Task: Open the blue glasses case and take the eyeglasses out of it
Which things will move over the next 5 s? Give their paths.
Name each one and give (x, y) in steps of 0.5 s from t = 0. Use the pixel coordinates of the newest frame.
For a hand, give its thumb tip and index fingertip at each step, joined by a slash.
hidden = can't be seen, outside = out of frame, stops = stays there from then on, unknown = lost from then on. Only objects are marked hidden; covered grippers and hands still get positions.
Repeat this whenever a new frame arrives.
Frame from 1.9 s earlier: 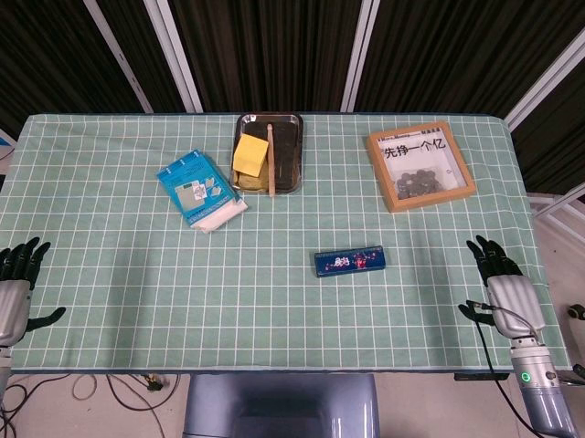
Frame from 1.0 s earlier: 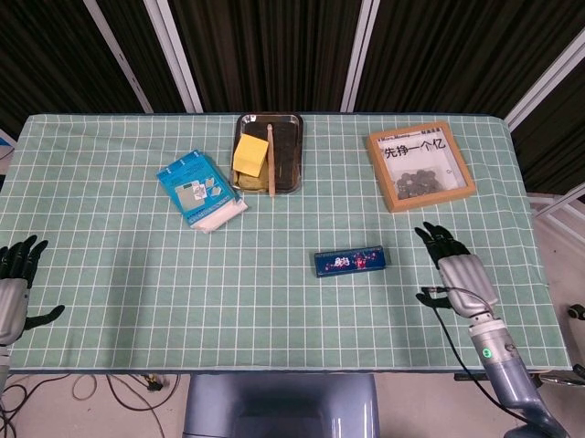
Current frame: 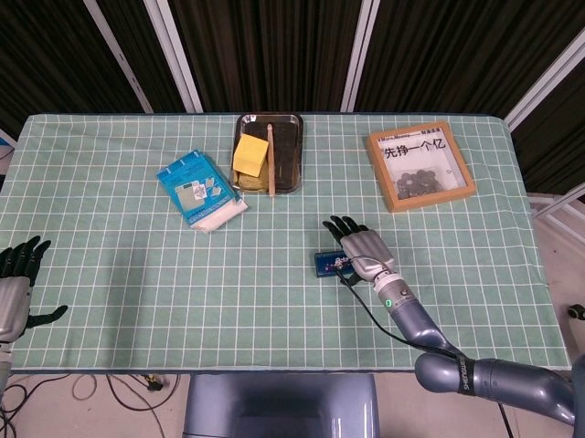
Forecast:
right robot hand: (341, 280)/(324, 223) (340, 280)/(327, 239) (339, 279)/(327, 244) (337, 278)/(328, 245) (335, 278)/(327, 247) (335, 275)/(327, 248) (335, 273)/(325, 245) (335, 271)/(325, 244) (336, 270)/(325, 246) (339, 268)/(329, 247) (337, 248)/(326, 217)

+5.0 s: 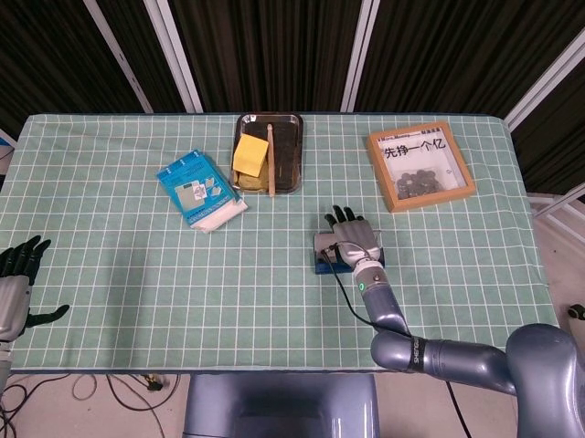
blue glasses case: (349, 252) (347, 248) (346, 245) (346, 246) (341, 253) (335, 266) (339, 278) (359, 282) (377, 282) (381, 280) (384, 278)
wire-rimmed eyeglasses: (347, 261) (347, 261) (347, 261) (347, 262) (345, 267) (345, 274) (353, 273) (367, 270) (378, 267) stops
right robot hand: (337, 248)/(326, 217) (347, 265)/(336, 225) (350, 281)/(340, 240) (342, 293)/(333, 259) (335, 306)/(326, 271) (340, 318)/(331, 289) (367, 324)/(356, 300) (393, 314)/(386, 290) (408, 299)/(404, 274) (408, 294)/(406, 267) (409, 291)/(407, 262)

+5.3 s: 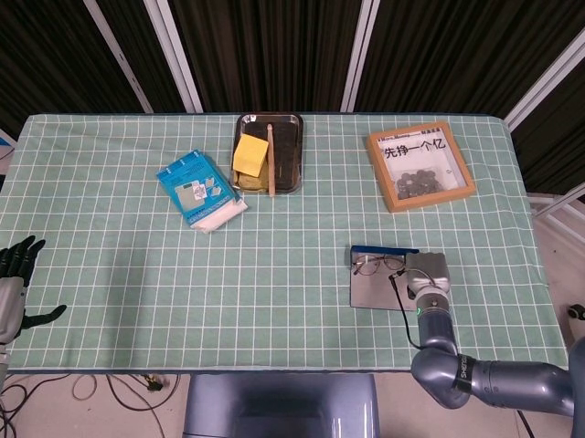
right robot hand: (409, 290)/(408, 262) (409, 287)/(406, 258) (403, 282)/(400, 244) (393, 268)/(394, 237) (387, 261)/(387, 237) (386, 259)/(386, 240) stops

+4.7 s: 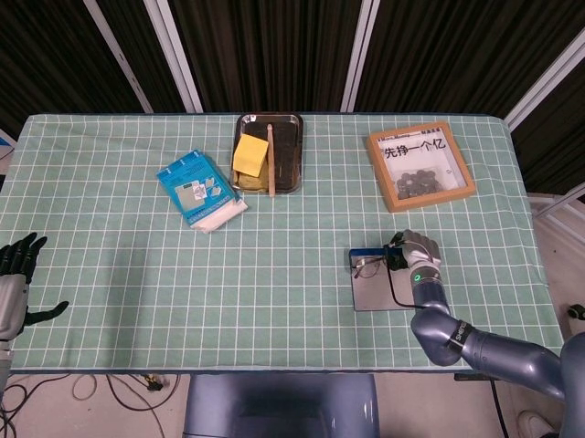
blue glasses case: (384, 278) (380, 275) (373, 264) (364, 263) (356, 260) (346, 252) (335, 238) (329, 219) (335, 203) stops
wire-rimmed eyeglasses: (380, 265) (377, 260) (369, 250) (369, 269) (367, 278) (358, 272) (351, 270) stops
right robot hand: (389, 258)/(390, 245) (388, 255)/(387, 242) (383, 246)/(379, 233) (374, 246)/(370, 232) (367, 243)/(362, 228) (357, 235)/(353, 221) (345, 222)/(342, 207) (339, 205)/(336, 189) (345, 200)/(361, 151) (356, 222)/(370, 167) (446, 279)/(463, 212)

